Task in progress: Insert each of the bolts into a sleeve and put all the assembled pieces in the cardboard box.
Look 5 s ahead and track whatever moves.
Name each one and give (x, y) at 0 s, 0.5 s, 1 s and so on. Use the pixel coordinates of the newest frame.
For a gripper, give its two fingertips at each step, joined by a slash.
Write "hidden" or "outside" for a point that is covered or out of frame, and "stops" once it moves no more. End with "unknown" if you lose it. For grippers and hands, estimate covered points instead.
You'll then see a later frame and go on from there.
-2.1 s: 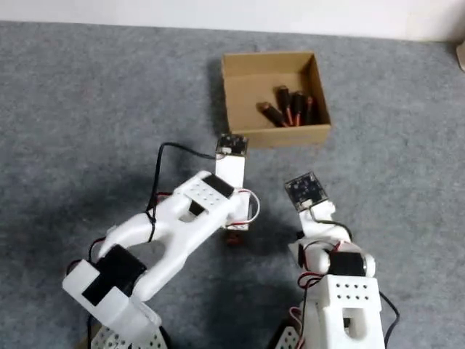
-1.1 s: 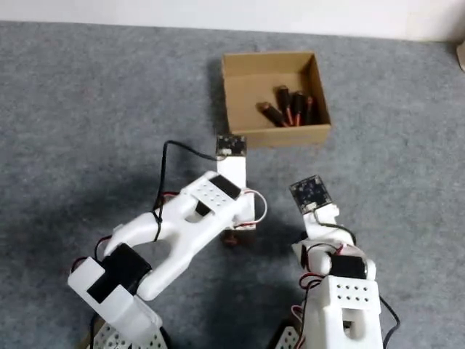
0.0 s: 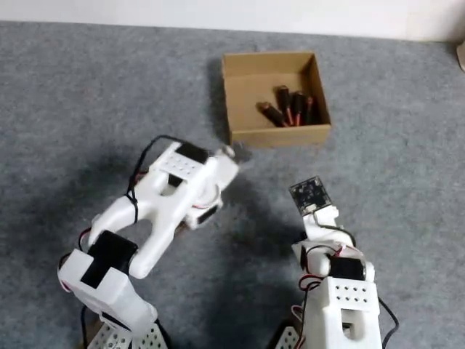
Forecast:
copper bolt: (186, 224) (161, 240) (158, 244) (161, 251) (161, 252) (161, 252) (161, 252) (161, 252) (162, 249) (159, 244) (158, 224)
left gripper: (182, 222)/(189, 228) (158, 237)/(156, 246) (154, 236)/(153, 247) (154, 225)/(160, 239) (156, 222)/(181, 221) (150, 240)/(184, 227) (145, 257)/(186, 232) (146, 267)/(189, 233) (153, 258)/(189, 232) (155, 249)/(171, 239) (153, 227)/(164, 225)

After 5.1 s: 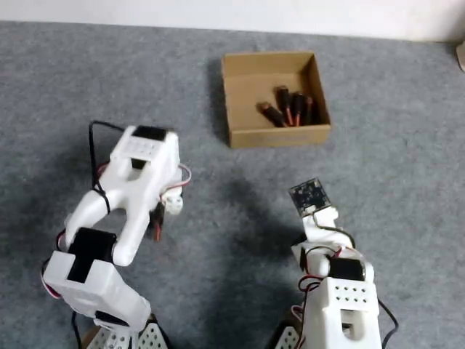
copper bolt: (158, 219) (155, 129) (139, 116) (130, 173) (172, 141) (195, 150) (216, 171) (216, 171) (216, 170) (221, 175) (229, 182)
black sleeve: hidden hidden hidden hidden (244, 198) (228, 207) (238, 204) (239, 203) (239, 203) (242, 205) (247, 208)
left gripper: (153, 222)/(163, 220) (149, 132)/(159, 133) (133, 121)/(144, 124) (127, 180)/(140, 183) (177, 148)/(192, 151) (199, 156)/(215, 158) (217, 181)/(230, 183) (218, 181)/(230, 183) (218, 180)/(230, 182) (222, 185)/(234, 186) (229, 192)/(241, 194)
right gripper: (304, 234)/(314, 230) (303, 234)/(313, 230) (286, 230)/(296, 226) (255, 222)/(266, 214) (237, 203)/(250, 193) (222, 212)/(235, 202) (232, 209)/(244, 200) (232, 208)/(244, 199) (232, 207)/(245, 198) (233, 206)/(246, 195) (237, 204)/(250, 193)

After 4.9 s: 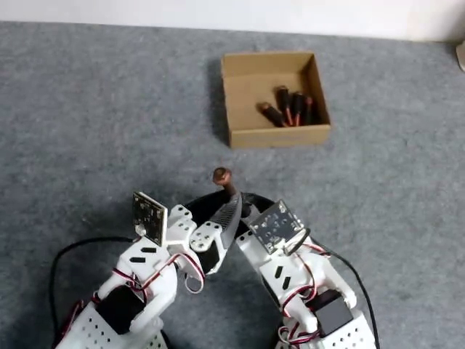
copper bolt: (227, 182) (238, 185) (249, 196) (247, 198) (253, 181) (270, 113) hidden hidden hidden hidden hidden
black sleeve: (246, 209) (252, 205) (252, 204) (249, 205) (256, 188) (272, 121) hidden hidden hidden hidden hidden
assembled bolt and sleeve: (274, 115) (274, 115) (274, 115) (274, 115) (274, 115) (274, 115) (273, 118) (268, 121) (264, 123) stops
left gripper: (227, 190)/(239, 193) (233, 196)/(247, 198) (228, 192)/(244, 198) (194, 175)/(203, 178) (161, 150)/(166, 151) (161, 158)/(166, 158) (161, 158)/(166, 158) (161, 158)/(166, 157) (161, 158)/(166, 157) (162, 159)/(167, 160) (164, 185)/(170, 187)
right gripper: (235, 205)/(248, 193) (243, 202)/(255, 190) (243, 202)/(256, 190) (238, 201)/(254, 192) (245, 186)/(260, 177) (266, 121)/(281, 115) (275, 114)/(291, 110) (267, 110)/(294, 106) (269, 101)/(303, 97) (296, 70)/(339, 62) (326, 98)/(389, 88)

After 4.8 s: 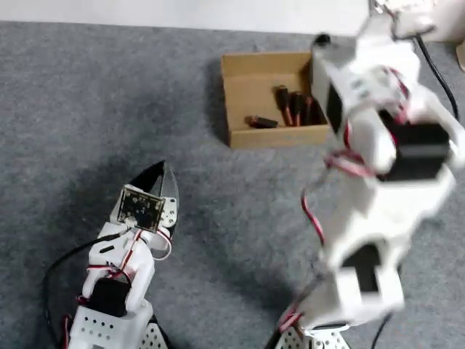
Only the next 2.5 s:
left gripper: (163, 161)/(168, 162) (167, 222)/(172, 225) (137, 230)/(143, 232) stops
right gripper: (321, 38)/(378, 25) (333, 189)/(407, 182) (325, 205)/(385, 206) (322, 217)/(353, 218) (319, 227)/(345, 228) (317, 238)/(336, 238)

